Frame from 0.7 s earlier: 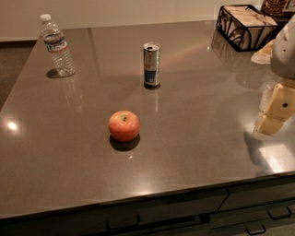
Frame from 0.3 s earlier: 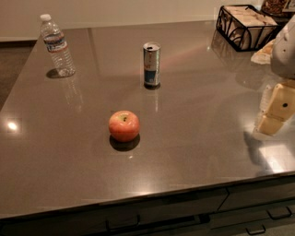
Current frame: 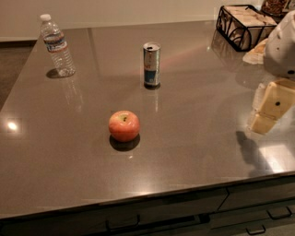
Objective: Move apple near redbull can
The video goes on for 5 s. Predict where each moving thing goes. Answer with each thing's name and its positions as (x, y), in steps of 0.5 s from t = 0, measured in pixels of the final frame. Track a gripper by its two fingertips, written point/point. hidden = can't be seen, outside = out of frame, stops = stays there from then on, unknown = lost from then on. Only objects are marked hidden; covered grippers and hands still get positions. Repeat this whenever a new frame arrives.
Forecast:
red apple: (124, 126) (124, 126) (124, 126) (124, 126) (124, 126) (124, 126) (124, 126) (124, 125) (126, 121) (135, 106) (148, 99)
robot gripper: (253, 135)/(246, 59) (215, 141)/(211, 66) (182, 147)/(179, 74) (154, 152)/(153, 83) (136, 156)/(135, 91) (128, 159)/(129, 95) (121, 163)/(123, 100) (123, 153)/(124, 106) (126, 139)/(126, 110) (133, 123)/(136, 95) (144, 114)/(147, 88)

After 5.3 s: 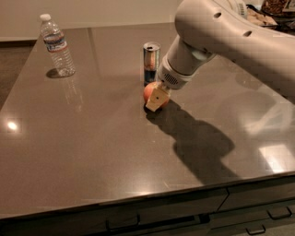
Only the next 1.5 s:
red apple: (156, 95) (162, 90) (163, 87) (164, 85)
robot gripper: (151, 109)/(154, 85) (156, 103)/(160, 80) (156, 100)/(161, 78) (157, 98)/(162, 77)

